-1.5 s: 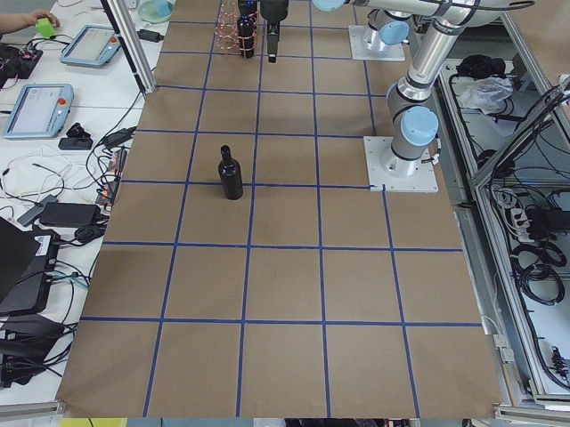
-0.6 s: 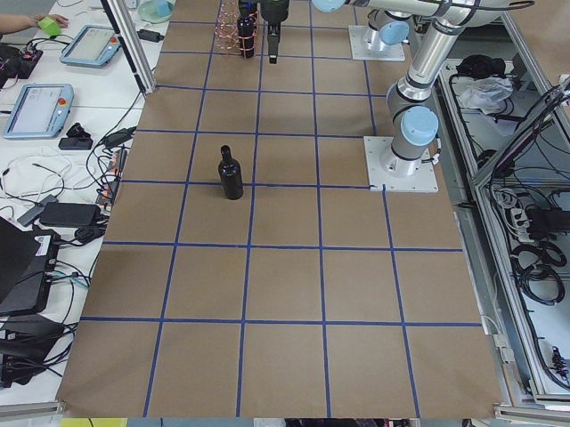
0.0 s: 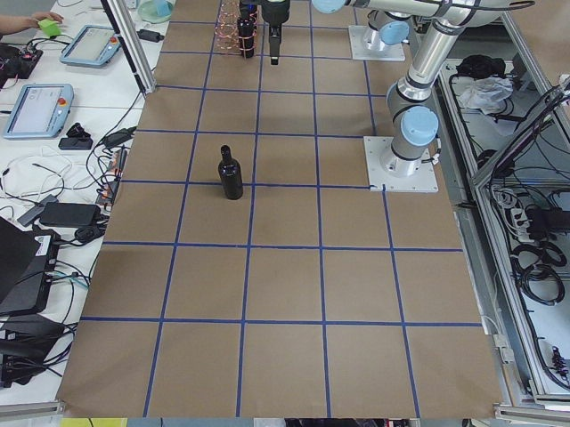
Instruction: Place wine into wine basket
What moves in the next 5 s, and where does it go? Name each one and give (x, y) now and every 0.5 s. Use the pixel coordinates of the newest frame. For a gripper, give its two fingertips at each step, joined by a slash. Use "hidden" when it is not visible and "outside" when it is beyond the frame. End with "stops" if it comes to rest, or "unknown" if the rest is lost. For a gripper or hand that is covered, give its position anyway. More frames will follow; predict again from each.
dark wine bottle: (230, 173) (230, 173) (230, 173) (230, 173) (230, 173) (230, 173) (230, 173) (229, 173) (228, 173) (228, 152) (236, 124)
robot's left gripper: (274, 65)/(275, 46) (269, 73)/(269, 54) (244, 108)/(247, 87) (225, 145)/(227, 123) (218, 160)/(221, 138) (219, 165)/(221, 144) (224, 166)/(226, 148) (228, 165)/(229, 154) (227, 163)/(227, 155) (226, 142)/(226, 135) (239, 92)/(240, 85)

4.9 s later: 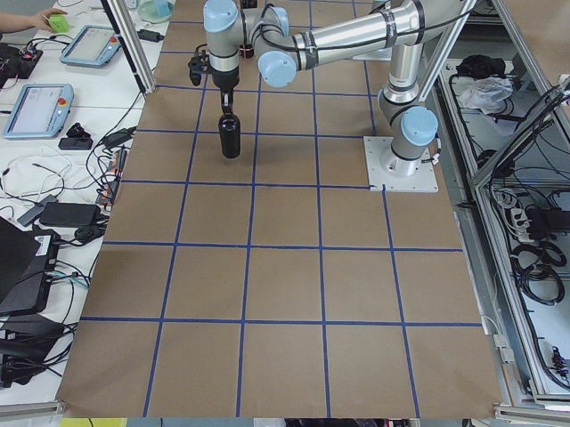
dark wine bottle: (229, 130) (254, 109) (278, 88) (291, 78) (293, 79) stops
robot's left gripper: (234, 105)/(234, 98) (259, 73)/(261, 66) (283, 62)/(285, 57) (291, 64)/(293, 59) (292, 65)/(294, 60) (292, 64)/(294, 59) (290, 62)/(295, 47) (273, 64)/(276, 46) (253, 87)/(251, 68) (255, 97)/(254, 79) (258, 96)/(258, 79)
robot's right gripper: outside outside outside outside outside outside outside outside (277, 8)/outside (287, 49)/(291, 35) (291, 62)/(295, 48)

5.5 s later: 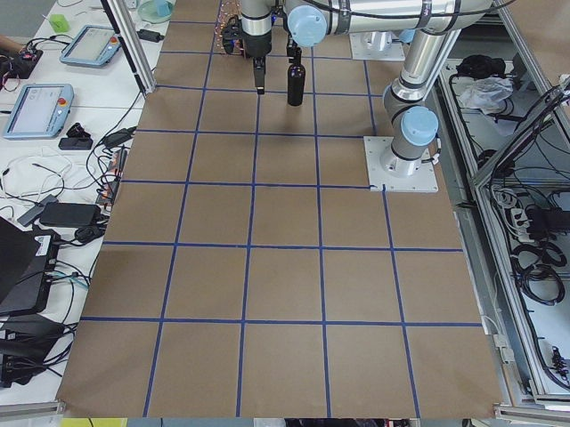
dark wine bottle: (296, 79) (296, 79) (297, 79) (296, 79) (296, 79) (295, 64) (294, 45) (285, 12) hidden (245, 11) (245, 14)
robot's right gripper: (292, 63)/(295, 53) (293, 60)/(294, 58) (293, 62)/(294, 56) (295, 63)/(297, 53) (297, 62)/(299, 56) (296, 57)/(297, 51) (296, 29)/(296, 24) outside outside outside outside

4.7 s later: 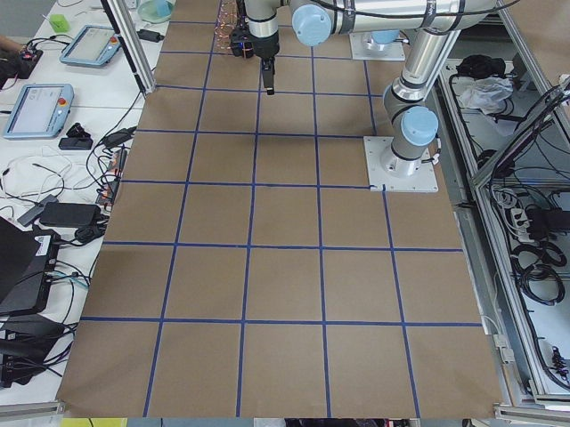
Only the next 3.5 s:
dark wine bottle: (245, 11) (246, 16) (246, 21) stops
robot's left gripper: (271, 94)/(272, 76) (271, 95)/(272, 76) (271, 94)/(272, 76) (271, 94)/(272, 76) (271, 95)/(272, 76) (268, 92)/(270, 73) (262, 77)/(265, 59) (264, 71)/(267, 53)

